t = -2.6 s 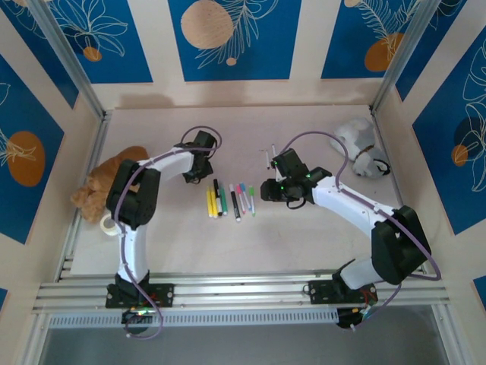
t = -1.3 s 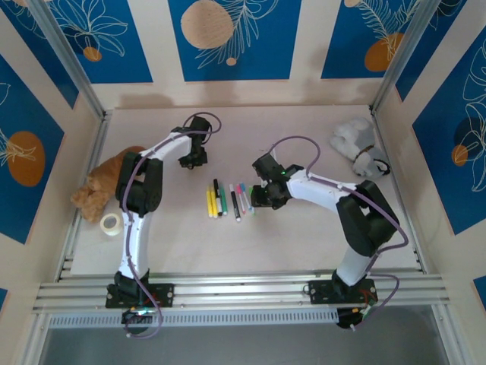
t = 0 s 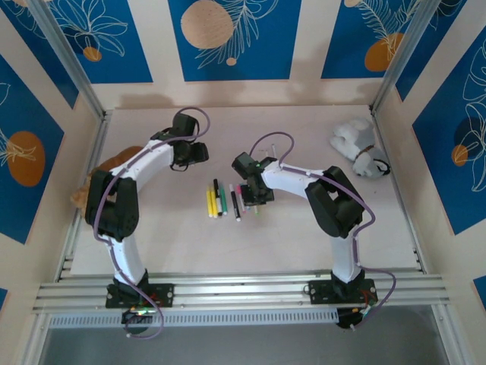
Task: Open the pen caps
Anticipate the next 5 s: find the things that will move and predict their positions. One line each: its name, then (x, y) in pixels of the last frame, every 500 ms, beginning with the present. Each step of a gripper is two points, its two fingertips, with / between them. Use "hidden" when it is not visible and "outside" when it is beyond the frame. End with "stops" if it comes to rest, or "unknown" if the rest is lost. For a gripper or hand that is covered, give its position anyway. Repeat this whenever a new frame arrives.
white pen body with green end: (255, 203) (253, 199) (252, 194) (251, 190) (251, 186) (251, 190) (251, 188) (250, 184) stops
light green pen cap: hidden hidden (248, 178) (250, 174) (250, 170) (250, 174) (249, 172) (248, 168) (246, 164) (246, 166) (248, 168)
robot's left gripper: (191, 159)/(204, 156) (214, 169)/(226, 166) (238, 169)/(250, 165) (248, 168)/(254, 166) (250, 169)/(255, 167) (250, 169)/(250, 169) (238, 159)/(238, 159) (241, 153)/(242, 152) (248, 162)/(249, 161) (252, 165)/(253, 164) (253, 166)/(254, 165)
robot's right gripper: (255, 202)/(257, 202) (260, 202)/(260, 202) (252, 193)/(252, 193) (252, 187)/(252, 187) (252, 183)/(252, 183) (249, 186)/(250, 186) (255, 212)/(255, 212) (263, 199)/(270, 200) (253, 183)/(260, 184) (246, 179)/(251, 180) (243, 183)/(248, 184)

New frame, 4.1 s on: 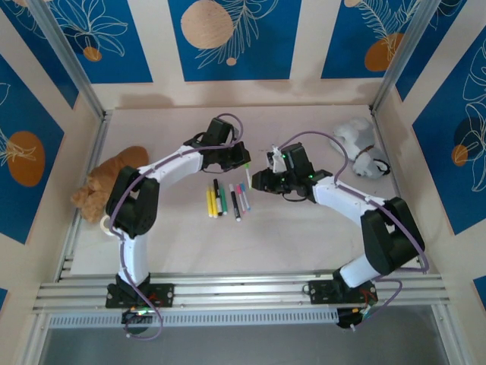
white pen body with green end: (248, 179) (248, 182) (250, 183) (255, 204) (261, 202) (257, 162) (256, 155) (260, 158) (261, 162) hidden (261, 163)
light green pen cap: (246, 163) (247, 167) (249, 168) (238, 152) (219, 141) (199, 150) (195, 161) (196, 163) (196, 164) (196, 164) hidden
robot's left gripper: (250, 161)/(250, 161) (252, 165)/(252, 165) (253, 166)/(254, 166) (251, 164)/(251, 164) (228, 143)/(228, 142) (200, 148)/(200, 148) (196, 160)/(197, 160) (195, 162)/(198, 162) (189, 152)/(200, 151) (180, 143)/(200, 140) (198, 171)/(217, 168)
robot's right gripper: (251, 183)/(258, 184) (248, 181)/(249, 181) (245, 184)/(246, 184) (247, 202)/(248, 202) (262, 203)/(263, 203) (253, 165)/(255, 165) (255, 159)/(256, 159) (259, 161)/(260, 161) (260, 162)/(265, 162) (254, 162)/(262, 161) (236, 194)/(244, 192)

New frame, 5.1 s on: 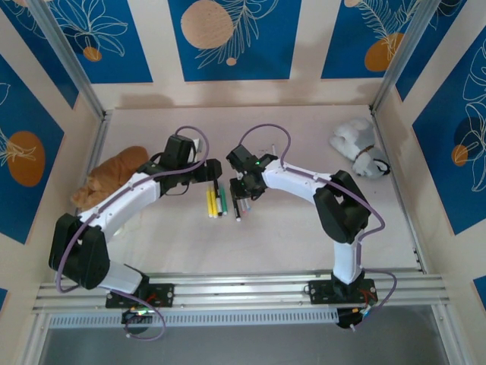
white pen body with light blue end: (246, 201) (246, 201) (246, 201) (248, 199) (250, 200) (240, 189) (236, 187) (235, 186) (233, 186) (239, 202) (252, 205)
robot's left gripper: (200, 172)/(219, 170) (207, 175)/(225, 172) (208, 176)/(225, 172) (209, 176)/(226, 173) (212, 178)/(228, 174) (223, 177)/(238, 171) (232, 173)/(237, 171) (235, 172)/(235, 172) (235, 172)/(235, 172) (232, 174)/(232, 174) (213, 148)/(213, 148)
robot's right gripper: (237, 194)/(245, 193) (239, 196)/(247, 195) (245, 200)/(252, 199) (246, 199)/(251, 198) (250, 198)/(251, 198) (240, 188)/(240, 188) (235, 186)/(235, 186) (232, 186)/(237, 186) (229, 190)/(235, 190) (234, 202)/(235, 202) (250, 210)/(251, 210)

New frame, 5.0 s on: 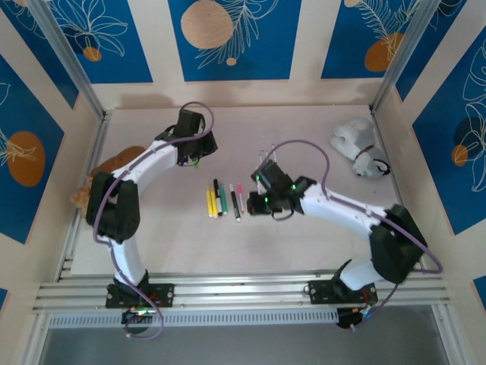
white pen body with light blue end: (252, 205) (255, 166) (253, 161) (257, 166) hidden hidden hidden hidden hidden hidden hidden
white pen body with pink end: (241, 203) (241, 203) (241, 203) (241, 203) (241, 203) (241, 203) (242, 202) (244, 201) (242, 187) (238, 182) (237, 182)
pink pen cap: (239, 189) (239, 189) (239, 189) (239, 189) hidden hidden hidden hidden (238, 173) (233, 168) (232, 167)
robot's left gripper: (213, 147)/(213, 147) (207, 160)/(207, 160) (201, 166)/(201, 166) (197, 164)/(201, 164) (188, 146)/(199, 145) (195, 171)/(204, 168) (202, 170)/(211, 167) (206, 173)/(215, 171) (219, 171)/(231, 168) (228, 168)/(238, 164) (236, 165)/(237, 164)
robot's right gripper: (250, 208)/(251, 208) (256, 171)/(257, 171) (255, 165)/(257, 165) (256, 166)/(262, 166) (250, 170)/(257, 169) (239, 194)/(245, 193) (241, 202)/(247, 200) (245, 201)/(246, 200) (242, 187)/(243, 187) (237, 182)/(238, 182) (236, 183)/(237, 183)

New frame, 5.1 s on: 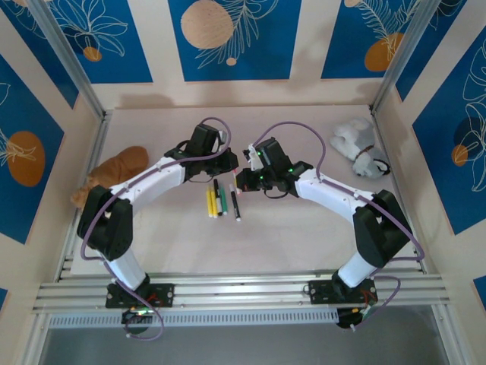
pink pen cap: (232, 167) (233, 167) (233, 167) (230, 166) (224, 162) (217, 158) (214, 158) (215, 159) stops
robot's left gripper: (236, 165)/(237, 164) (235, 165)/(237, 164) (234, 165)/(238, 164) (236, 166)/(237, 165) (216, 144)/(217, 144) (215, 154)/(216, 154) (216, 155)/(217, 155) (216, 157)/(217, 157) stops
robot's right gripper: (236, 183)/(237, 183) (233, 188)/(236, 188) (234, 187)/(235, 187) (234, 188)/(235, 188) (244, 221)/(245, 220) (247, 170)/(249, 170) (248, 177)/(254, 176) (246, 176)/(252, 175) (230, 173)/(234, 172) (239, 179)/(243, 179) (242, 178)/(246, 178)

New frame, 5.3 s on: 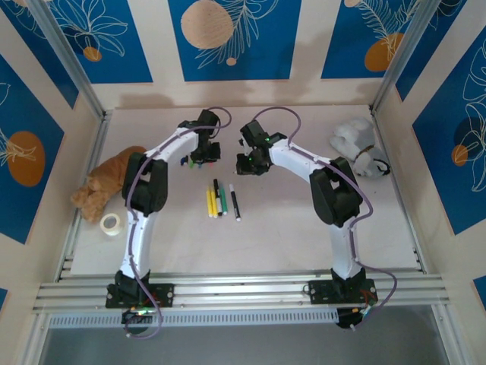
white pen body with pink end: (244, 173) (245, 172) hidden hidden hidden hidden (244, 148) (244, 148) (244, 150) (242, 156) (241, 160)
robot's left gripper: (210, 161)/(211, 161) (204, 164)/(208, 164) (194, 151)/(204, 150) (187, 153)/(197, 152) (189, 154)/(198, 153) (191, 154)/(200, 152) (193, 154)/(201, 153) (194, 155)/(203, 153) (195, 159)/(204, 157) (199, 164)/(207, 162) (206, 163)/(214, 161)
robot's right gripper: (241, 172)/(245, 171) (240, 167)/(248, 167) (242, 175)/(250, 175) (234, 178)/(241, 177) (228, 169)/(235, 168) (232, 158)/(239, 158) (226, 132)/(232, 132) (242, 133)/(247, 134) (245, 144)/(248, 145) (245, 152)/(247, 153) (245, 157)/(247, 157)

